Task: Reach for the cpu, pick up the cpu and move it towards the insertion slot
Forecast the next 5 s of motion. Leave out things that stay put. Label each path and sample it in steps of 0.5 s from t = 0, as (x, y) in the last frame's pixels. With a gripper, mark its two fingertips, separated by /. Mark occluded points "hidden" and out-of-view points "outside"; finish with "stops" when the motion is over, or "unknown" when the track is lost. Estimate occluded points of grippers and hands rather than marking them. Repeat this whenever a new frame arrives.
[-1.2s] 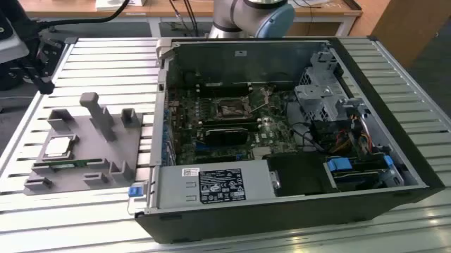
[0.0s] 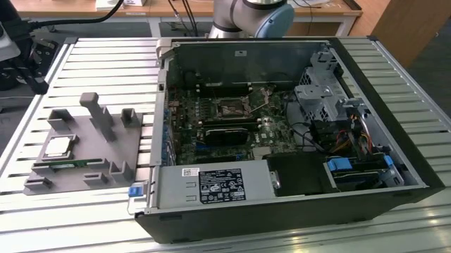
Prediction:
gripper: (46, 88)/(46, 88) (43, 88)/(43, 89) (41, 89)/(41, 89) (39, 89)/(39, 89) (38, 90)/(37, 90) (35, 90)/(35, 90) (32, 92)/(31, 92) (27, 94)/(27, 94) (27, 96)/(27, 96) (33, 99)/(25, 99) (42, 102)/(20, 103)

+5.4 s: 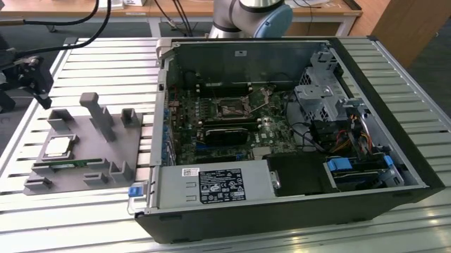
gripper: (47, 104)/(19, 106) (53, 106)/(15, 109) (57, 109)/(16, 112) (59, 113)/(19, 115) (61, 117)/(21, 119) (63, 120)/(24, 122) (65, 123)/(26, 125) (67, 126)/(29, 128) (69, 128)/(32, 131) (71, 131)/(34, 134) (73, 134)/(37, 137)

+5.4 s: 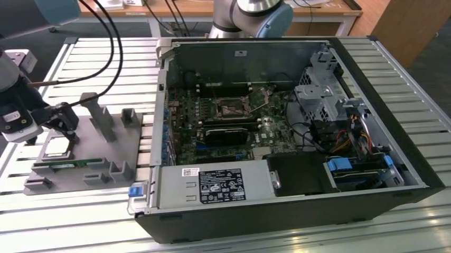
gripper: (74, 137)/(38, 139) (75, 139)/(40, 142) (73, 142)/(42, 145) (74, 144)/(43, 146) (74, 144)/(45, 146) stops

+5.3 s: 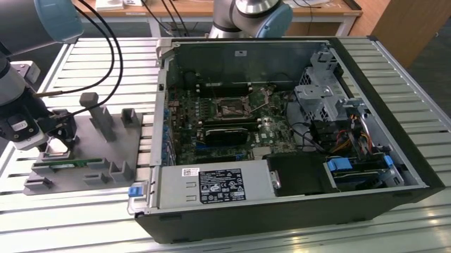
square silver CPU: (58, 145) (58, 145) (57, 145) (56, 144) (55, 143) (55, 143) (54, 142) (52, 140) (51, 140) stops
gripper: (72, 144)/(48, 146) (71, 144)/(50, 146) (71, 144)/(50, 146) (69, 142)/(48, 144) (69, 142)/(48, 144) (69, 142)/(47, 144) (68, 141)/(46, 143) (67, 140)/(45, 142) (66, 138)/(44, 140) stops

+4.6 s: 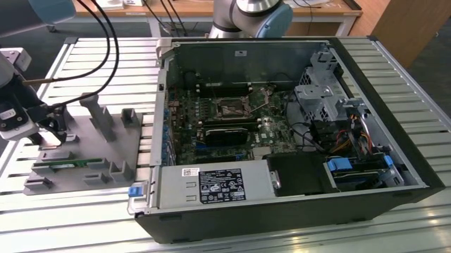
square silver CPU: (50, 138) (49, 138) (48, 137) (47, 136) (46, 135) (44, 133) (42, 131) (41, 129) (38, 127) (36, 125) (35, 123)
gripper: (65, 137)/(43, 139) (64, 137)/(43, 139) (64, 136)/(42, 139) (63, 135)/(41, 137) (61, 133)/(39, 135) (60, 131)/(37, 133) (58, 130)/(35, 132) (56, 128)/(33, 130) (54, 125)/(31, 127) (53, 123)/(29, 125) (51, 121)/(27, 123)

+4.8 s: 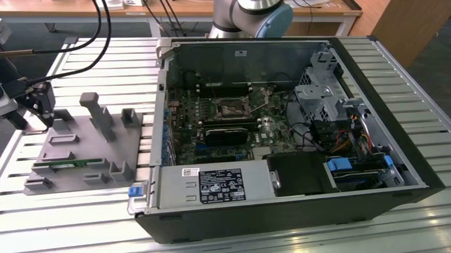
square silver CPU: (35, 124) (34, 122) (32, 120) (30, 118) (28, 116) (26, 114) (23, 111) (20, 107) (16, 102) (11, 98) (7, 93)
gripper: (52, 122)/(27, 124) (50, 120)/(26, 122) (48, 118)/(24, 120) (47, 117)/(22, 119) (45, 114)/(20, 116) (43, 112)/(17, 114) (40, 109)/(15, 111) (37, 105)/(11, 107) (34, 101)/(7, 103) (30, 97)/(3, 99) (26, 92)/outside

